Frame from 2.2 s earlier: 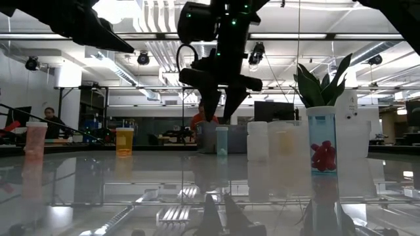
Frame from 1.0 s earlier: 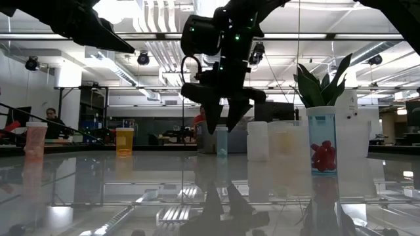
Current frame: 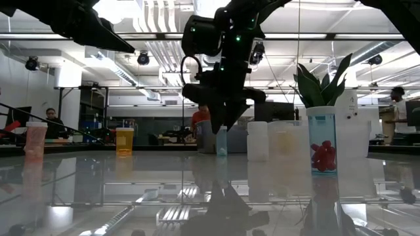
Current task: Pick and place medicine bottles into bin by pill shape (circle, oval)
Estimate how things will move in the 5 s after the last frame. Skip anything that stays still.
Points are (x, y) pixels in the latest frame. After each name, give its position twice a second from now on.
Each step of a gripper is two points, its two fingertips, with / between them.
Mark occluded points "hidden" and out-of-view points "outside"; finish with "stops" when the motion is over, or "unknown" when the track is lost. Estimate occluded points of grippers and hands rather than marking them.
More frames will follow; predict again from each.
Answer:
small light blue pill bottle: (222, 141) (206, 92) (225, 118) hidden hidden hidden hidden hidden hidden hidden hidden
robot's left gripper: (134, 50)/(130, 49) (135, 48)/(131, 47) (136, 48)/(131, 46) (136, 48)/(131, 47) (136, 47)/(132, 46) (137, 46)/(133, 44) (137, 45)/(133, 44) (137, 47)/(134, 45) (129, 82)/(131, 77) (105, 107)/(113, 104) (111, 120)/(122, 121)
robot's right gripper: (213, 133)/(222, 132) (203, 84)/(209, 86) (221, 110)/(227, 110) (231, 129)/(237, 128) (230, 131)/(238, 129) (227, 118)/(238, 117) (210, 101)/(221, 101) (216, 98)/(223, 98) (233, 102)/(233, 99) (231, 65)/(231, 65) (248, 47)/(249, 49)

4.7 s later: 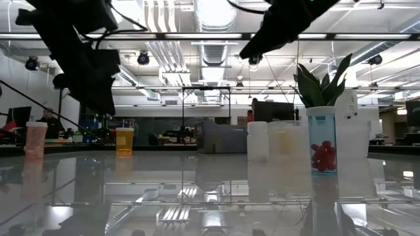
amber pill bottle: (124, 142) (124, 142) (124, 142) (124, 142) (124, 142) (124, 142) (127, 142) (129, 142) (131, 142) (139, 131) (158, 107)
robot's left gripper: (104, 114)/(113, 114) (117, 126)/(127, 128) (115, 141)/(126, 144) (111, 143)/(122, 146) (111, 140)/(122, 143) (112, 136)/(125, 139) (115, 139)/(130, 142) (121, 147)/(136, 150) (128, 147)/(141, 150) (136, 144)/(144, 145) (157, 112)/(164, 112)
robot's right gripper: (239, 54)/(239, 56) (249, 54)/(250, 56) (251, 58)/(251, 60) (251, 58)/(251, 60) (251, 58)/(251, 60) (251, 58)/(251, 60) (251, 59)/(251, 61) (253, 62)/(253, 64) (253, 62)/(253, 64) (253, 61)/(253, 64) (237, 46)/(238, 51)

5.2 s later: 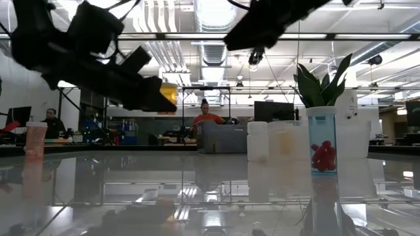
amber pill bottle: (167, 98) (184, 78) (193, 63) (197, 59) (211, 66) (266, 83) (307, 102) hidden hidden hidden hidden
robot's left gripper: (167, 108)/(174, 109) (187, 88)/(193, 89) (194, 74)/(200, 75) (198, 69)/(204, 69) (195, 73)/(205, 74) (193, 70)/(202, 71) (193, 64)/(202, 65) (195, 57)/(205, 56) stops
robot's right gripper: (221, 40)/(225, 47) (189, 35)/(198, 43) (184, 47)/(194, 52) (185, 49)/(192, 52) (194, 54)/(201, 58) (251, 74)/(258, 78) (299, 93)/(310, 96) (302, 111)/(314, 113) (300, 125)/(313, 125) stops

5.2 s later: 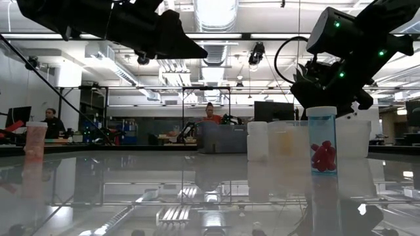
pink pill bottle: (35, 141) (35, 141) (35, 141) (35, 141) (35, 141) (35, 141) (35, 141) (35, 141) (35, 141) (45, 139) (49, 140)
robot's left gripper: (195, 55)/(205, 54) (195, 55)/(205, 55) (196, 55)/(205, 54) (195, 55)/(205, 53) (174, 91)/(178, 79) (37, 111)/(40, 104) outside (12, 140)/(9, 146) (28, 151)/(32, 155) (30, 155)/(31, 157) (64, 118)/(64, 118)
robot's right gripper: (299, 125)/(312, 124) (299, 124)/(312, 124) (296, 124)/(315, 124) (280, 88)/(297, 92) (274, 53)/(282, 57) (259, 32)/(267, 38) (258, 29)/(266, 37) (257, 28)/(266, 36) (257, 27)/(265, 35) (257, 27)/(265, 35) (213, 23)/(221, 36)

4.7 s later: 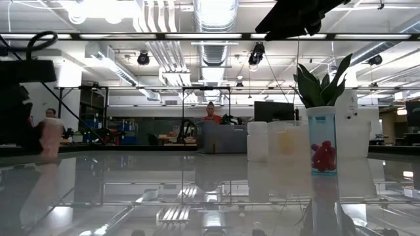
pink pill bottle: (51, 138) (48, 141) (48, 141) (48, 141) (53, 135) (63, 122) (73, 108) (100, 70) (108, 63) (109, 64) (110, 66)
robot's left gripper: (36, 150)/(36, 151) (61, 109)/(60, 109) (9, 136)/(7, 136) (31, 144)/(28, 145) (46, 148)/(44, 149) (50, 159)/(49, 161) (67, 137)/(66, 138) (113, 83)/(113, 82) (114, 81)/(114, 80) (115, 80)/(115, 79) (115, 75)/(114, 72)
robot's right gripper: (255, 30)/(264, 38) (186, 42)/(197, 49) (171, 54)/(182, 57) (170, 54)/(182, 58) (171, 57)/(183, 60) (172, 58)/(184, 61) (151, 32)/(163, 46) (101, 33)/(123, 46) (99, 46)/(117, 55) (100, 45)/(110, 50) (102, 48)/(110, 53)

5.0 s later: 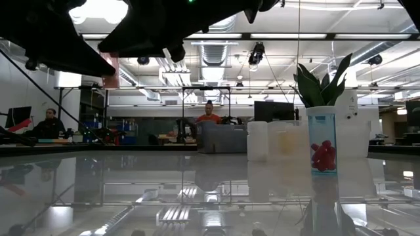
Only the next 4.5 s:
pink pill bottle: (110, 66) (152, 72) (196, 102) (220, 113) (230, 122) (229, 125) (228, 130) hidden hidden hidden
robot's left gripper: (115, 75)/(114, 72) (118, 48)/(116, 45) (129, 3)/(130, 1) outside (132, 9)/(136, 12) stops
robot's right gripper: (102, 48)/(110, 53) (145, 59)/(151, 61) (190, 94)/(195, 94) (217, 103)/(222, 103) (224, 111)/(230, 112) (223, 112)/(229, 113) (221, 121)/(227, 122) (219, 121)/(230, 123) (212, 104)/(223, 106) (218, 72)/(227, 72)

